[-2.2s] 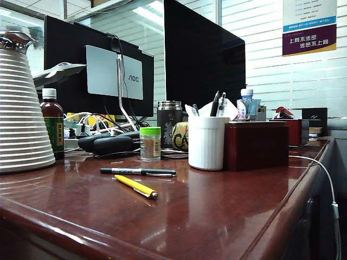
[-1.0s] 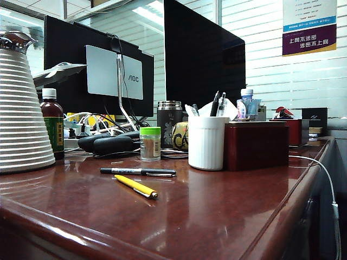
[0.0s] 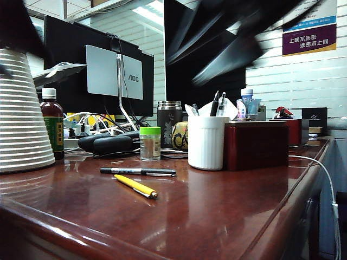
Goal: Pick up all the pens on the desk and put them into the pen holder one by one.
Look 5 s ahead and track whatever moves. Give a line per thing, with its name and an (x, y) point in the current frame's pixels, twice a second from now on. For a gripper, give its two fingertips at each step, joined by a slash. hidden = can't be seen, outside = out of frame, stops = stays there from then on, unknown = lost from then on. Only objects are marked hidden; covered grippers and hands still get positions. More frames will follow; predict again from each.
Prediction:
yellow pen: (136, 186) (136, 186) (136, 186) (137, 184) (148, 123) (163, 34) (189, 21) (184, 73) (187, 88) (197, 113) (208, 129)
robot's left gripper: (16, 78)/(53, 65) (16, 106)/(57, 104) (7, 114)/(48, 114) outside/(36, 127) outside/(34, 130) outside/(40, 122) (1, 117)/(42, 119) (3, 115)/(45, 117) (3, 115)/(45, 117) outside/(40, 121) (2, 116)/(44, 118)
robot's right gripper: (171, 51)/(201, 75) (125, 139)/(161, 146) (113, 191)/(152, 185) (105, 194)/(141, 187) (128, 191)/(133, 190) (123, 33)/(127, 34) (185, 17)/(188, 19) (179, 69)/(182, 69) (185, 88)/(188, 88) (184, 84)/(199, 85) (165, 25)/(180, 28)

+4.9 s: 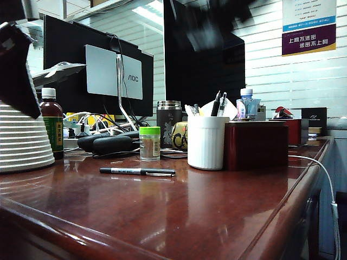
black pen with white label: (138, 172) (138, 172) (138, 172) (138, 172) (138, 172) (138, 172) (132, 151) (124, 90) (141, 31) (165, 5) hidden
robot's left gripper: (0, 118)/(42, 120) (2, 116)/(44, 118) outside/(24, 137) outside/(16, 144) outside/(16, 144) outside/(11, 147) outside/(11, 147) outside/(11, 147) outside/(14, 144) outside/(23, 136) outside/(26, 134)
robot's right gripper: (175, 41)/(190, 43) (142, 52)/(158, 58) (120, 135)/(136, 128) (121, 154)/(136, 146) (122, 183)/(136, 173) (121, 183)/(134, 175) (131, 180)/(134, 179) (114, 113)/(117, 113) (131, 21)/(134, 22) outside (207, 2)/(211, 3)

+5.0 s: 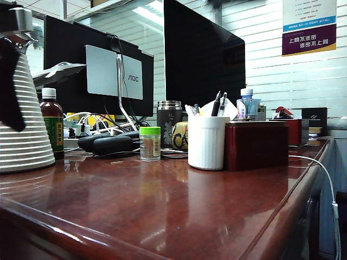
black pen with white label: hidden (198, 68) (203, 73) (201, 80) (196, 116) stops
robot's left gripper: outside/(26, 134) outside/(35, 126) outside/(35, 127) outside/(35, 127) outside/(37, 120) outside outside outside outside outside outside
robot's right gripper: (208, 1)/(211, 2) (185, 63)/(188, 63) (196, 66)/(199, 67) (194, 74)/(204, 75) outside outside outside outside outside outside outside

